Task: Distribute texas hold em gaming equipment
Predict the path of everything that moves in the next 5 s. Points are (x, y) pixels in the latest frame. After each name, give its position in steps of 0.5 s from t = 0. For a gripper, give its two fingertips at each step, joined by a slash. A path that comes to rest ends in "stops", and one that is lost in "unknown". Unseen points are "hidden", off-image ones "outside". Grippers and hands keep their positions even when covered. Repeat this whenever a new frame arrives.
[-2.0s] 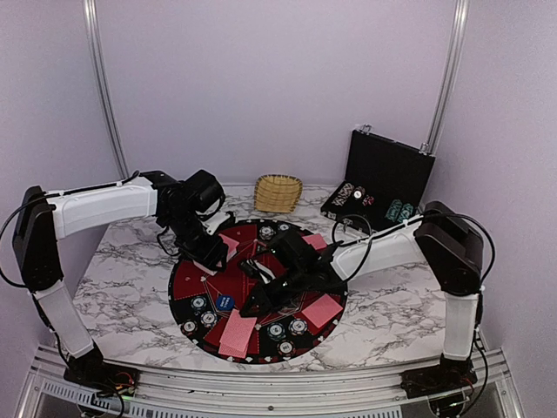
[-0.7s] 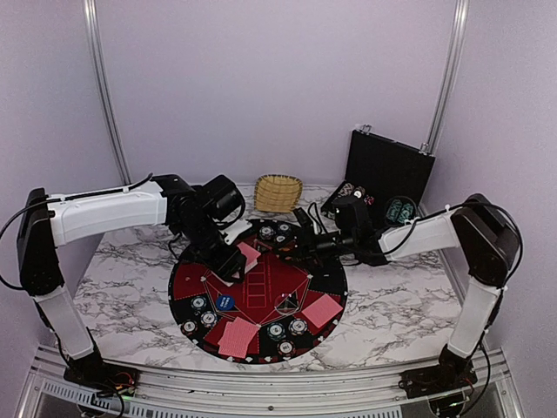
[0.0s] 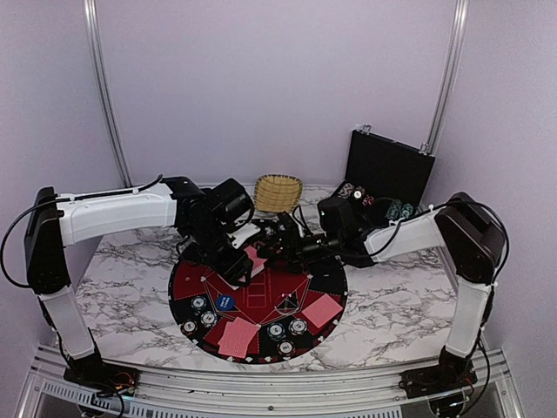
red-backed playing card: (249, 262) (250, 262) (252, 261) (255, 260) (258, 259) (259, 257) (274, 250) (296, 244) (312, 239) (312, 244) (312, 246)
right gripper: (259, 247)/(264, 264) (253, 253)/(256, 261) (253, 254)/(257, 260) (256, 254)/(259, 258) (260, 252)/(263, 256) (267, 248)/(270, 252) (283, 240)/(285, 243) (305, 235)/(307, 238) (322, 231)/(324, 234) (321, 237)/(323, 241) (320, 239)/(325, 244)

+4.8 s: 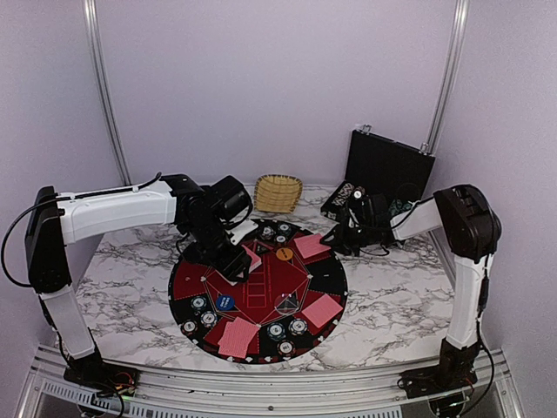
red-backed playing card: (243, 261) (243, 262) (244, 263) (250, 264) (252, 263) stops
right gripper: (319, 240)/(322, 244) (320, 238)/(328, 245) (312, 237)/(326, 248) (282, 247)/(295, 260) (264, 250)/(274, 264) (258, 252)/(266, 263) (254, 254)/(260, 262) (255, 253)/(259, 260) (257, 252)/(260, 256) (260, 250)/(263, 253) (262, 251)/(265, 254)

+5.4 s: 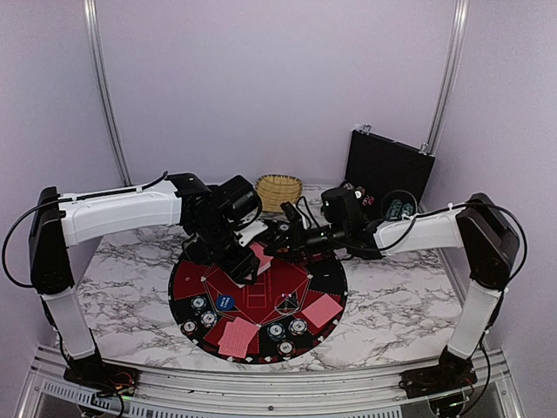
red-backed playing card: (256, 259) (259, 258) (262, 256) (265, 255) (273, 248) (304, 251) (325, 286) (325, 298) (324, 303) stops
right gripper: (264, 251)/(266, 254) (268, 248)/(270, 252) (271, 247)/(274, 250) (274, 244)/(277, 247) (286, 236)/(288, 240) (318, 241)/(320, 244) (338, 275)/(339, 279) (338, 288)/(339, 291) (337, 293)/(340, 297) (335, 285)/(340, 291) (330, 262)/(340, 273)

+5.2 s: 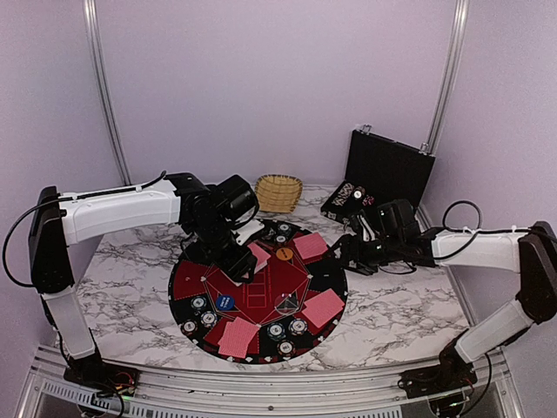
right gripper: (328, 251)/(340, 264) (294, 245)/(305, 257) (269, 240)/(279, 253) (258, 242)/(266, 253) (255, 246)/(260, 254) (252, 251)/(256, 256) stops

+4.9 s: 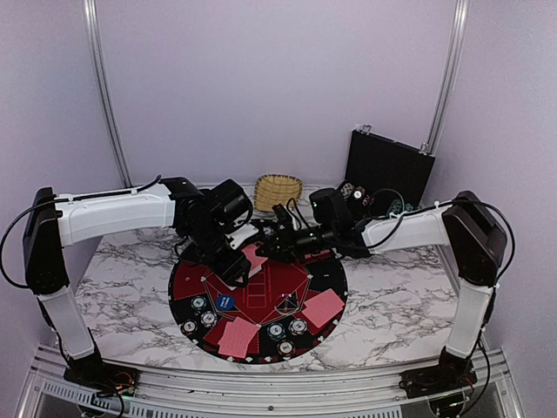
right gripper: (256, 252)/(259, 255) (259, 249)/(262, 253) (263, 246)/(265, 249) (258, 249)/(261, 253) (255, 252)/(257, 255) (253, 251)/(257, 255) (252, 251)/(256, 254) (251, 252)/(254, 256) (248, 254)/(252, 258) (245, 256)/(248, 260) (242, 257)/(245, 261)

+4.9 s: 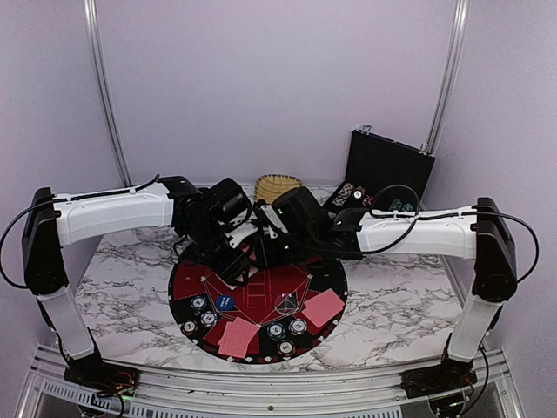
right gripper: (242, 257)/(245, 261) (242, 258)/(245, 262) (245, 259)/(248, 264) (248, 258)/(251, 262) (250, 256)/(253, 260) (253, 255)/(256, 258) (256, 253)/(258, 256) (256, 252)/(259, 255) (256, 251)/(259, 254) stops

